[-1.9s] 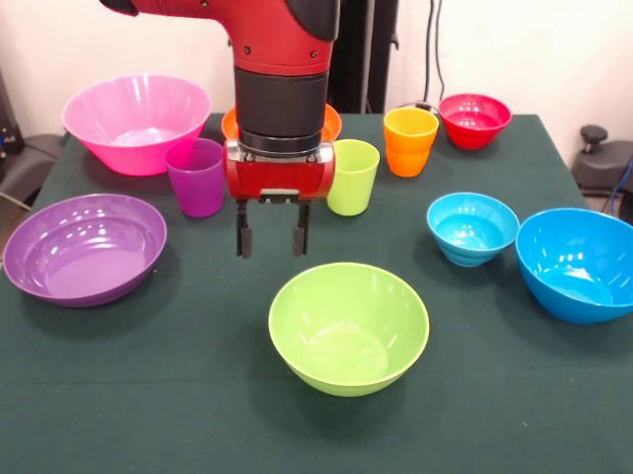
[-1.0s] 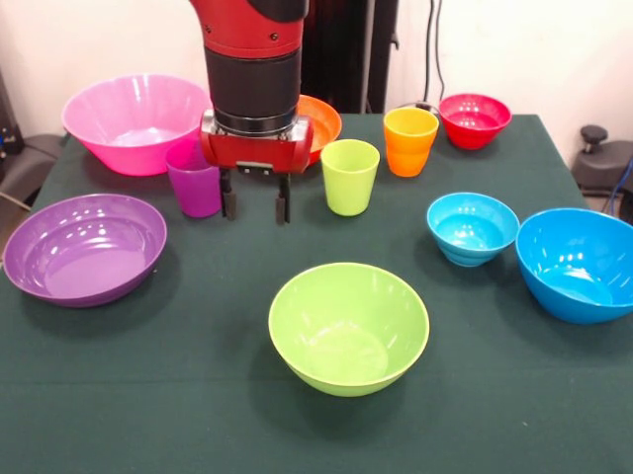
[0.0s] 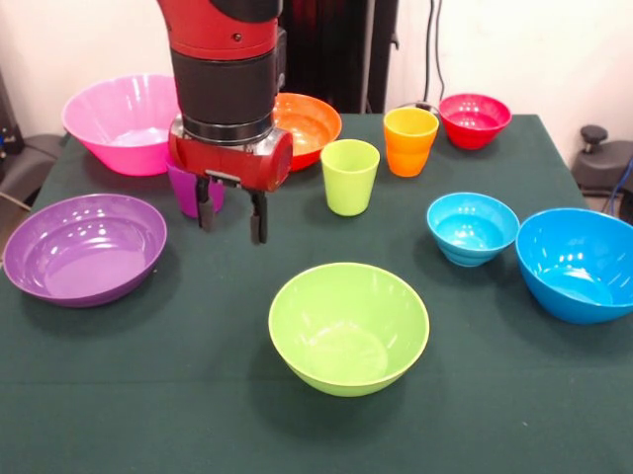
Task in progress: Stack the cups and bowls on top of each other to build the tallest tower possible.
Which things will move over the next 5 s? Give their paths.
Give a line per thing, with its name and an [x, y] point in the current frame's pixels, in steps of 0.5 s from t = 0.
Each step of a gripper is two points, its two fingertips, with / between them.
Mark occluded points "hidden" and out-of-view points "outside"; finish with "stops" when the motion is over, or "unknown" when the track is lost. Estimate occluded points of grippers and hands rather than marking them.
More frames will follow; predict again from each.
gripper: [254, 241]/[217, 231] [243, 263]/[205, 250] [245, 297]/[205, 281] [268, 326]/[224, 310] [279, 332]/[234, 316] [287, 334]/[242, 318] [311, 335]/[266, 321] [328, 333]/[284, 321] [314, 325]/[273, 317] [280, 309]/[241, 301] [275, 310]/[236, 303]

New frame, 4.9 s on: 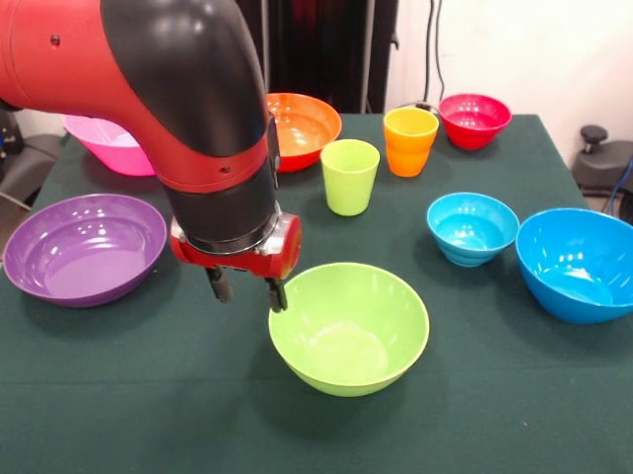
large green bowl: [348, 329] [348, 329] [348, 329] [342, 328] [319, 329] [299, 332] stops
gripper: [272, 308]/[233, 300] [290, 315]/[251, 308] [316, 321]/[276, 316] [330, 326]/[291, 322] [308, 335]/[268, 331] [279, 328]/[242, 324] [288, 319]/[250, 316] [291, 306]/[250, 303] [285, 290]/[241, 287] [294, 283]/[249, 281] [287, 287]/[242, 285]

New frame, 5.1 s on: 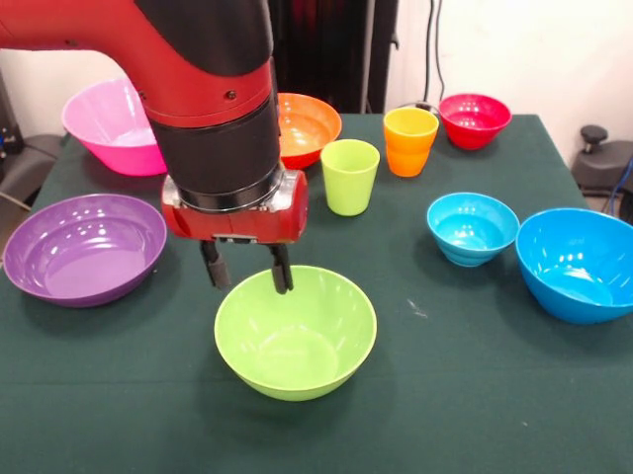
gripper: [274, 294]/[229, 291] [238, 299]/[194, 294] [200, 318]/[157, 312] [202, 333]/[160, 326] [212, 338]/[171, 332] [216, 337]/[175, 331] [239, 339]/[196, 334] [286, 342]/[243, 338] [301, 343]/[258, 339] [278, 340]/[236, 336] [266, 339]/[224, 335]

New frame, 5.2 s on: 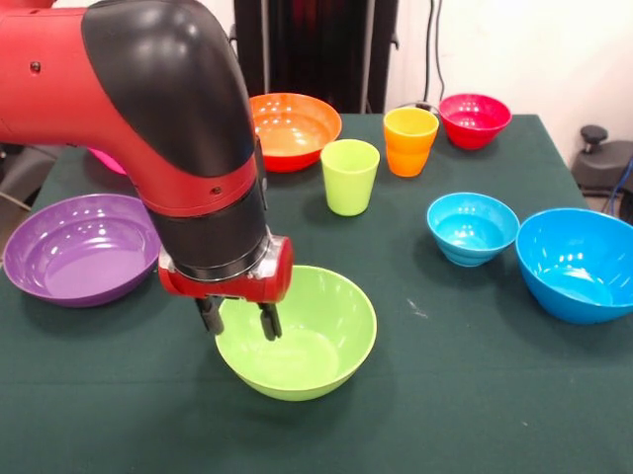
large green bowl: [296, 333] [296, 333] [296, 333] [296, 333] [296, 333] [296, 333] [296, 333] [296, 333] [294, 335] [290, 339] [281, 338]
gripper: [267, 338]/[226, 334] [288, 327]/[246, 324] [311, 315]/[268, 315] [313, 314]/[269, 316] [284, 312]/[241, 315] [271, 312]/[227, 316] [268, 313]/[225, 317] [266, 315]/[224, 319] [263, 329]/[221, 332] [237, 359]/[196, 361] [236, 369]/[196, 371]

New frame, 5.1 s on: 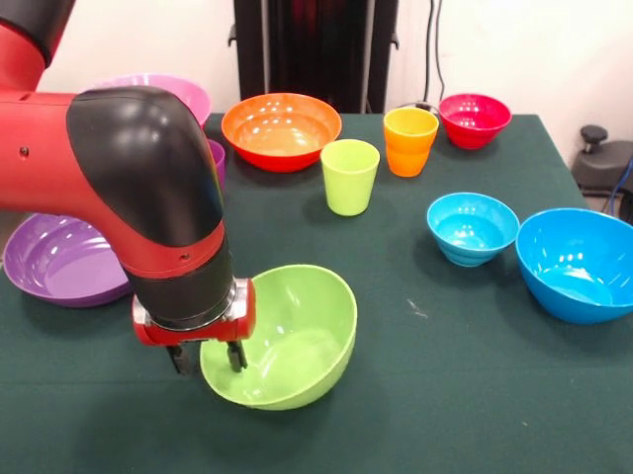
large green bowl: [279, 337] [292, 345] [309, 343] [326, 338] [322, 324] [296, 309] [257, 298] [223, 281] [220, 274] [221, 269] [204, 263]
gripper: [233, 370]/[205, 372] [232, 373]/[231, 373] [243, 365]/[243, 365] [260, 340]/[260, 340] [247, 318]/[247, 318] [220, 296]/[220, 296] [183, 274]/[183, 274] [157, 244]/[157, 244] [174, 229]/[174, 229] [180, 221]/[180, 221] [157, 211]/[157, 211]

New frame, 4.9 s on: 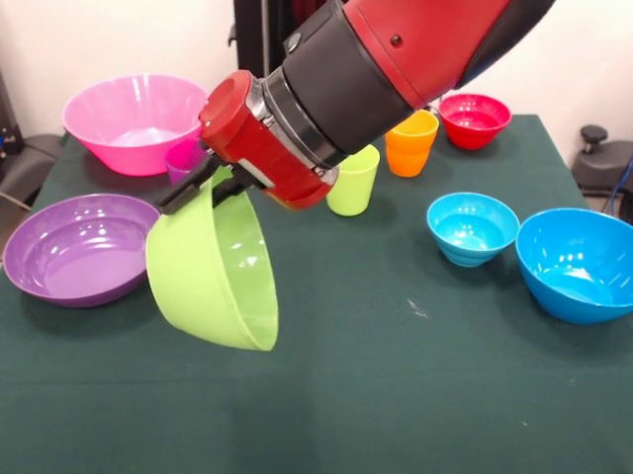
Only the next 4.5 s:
large green bowl: [212, 265] [171, 255] [141, 245] [143, 231] [161, 225] [176, 225] [183, 219] [190, 223] [214, 234] [236, 246]
gripper: [174, 216]/[174, 216] [139, 206]/[139, 206] [110, 193]/[110, 193] [126, 166]/[126, 166] [151, 161]/[151, 161] [174, 155]/[174, 155] [188, 151]/[188, 151] [202, 154]/[202, 154] [233, 171]/[233, 171] [262, 184]/[262, 184]

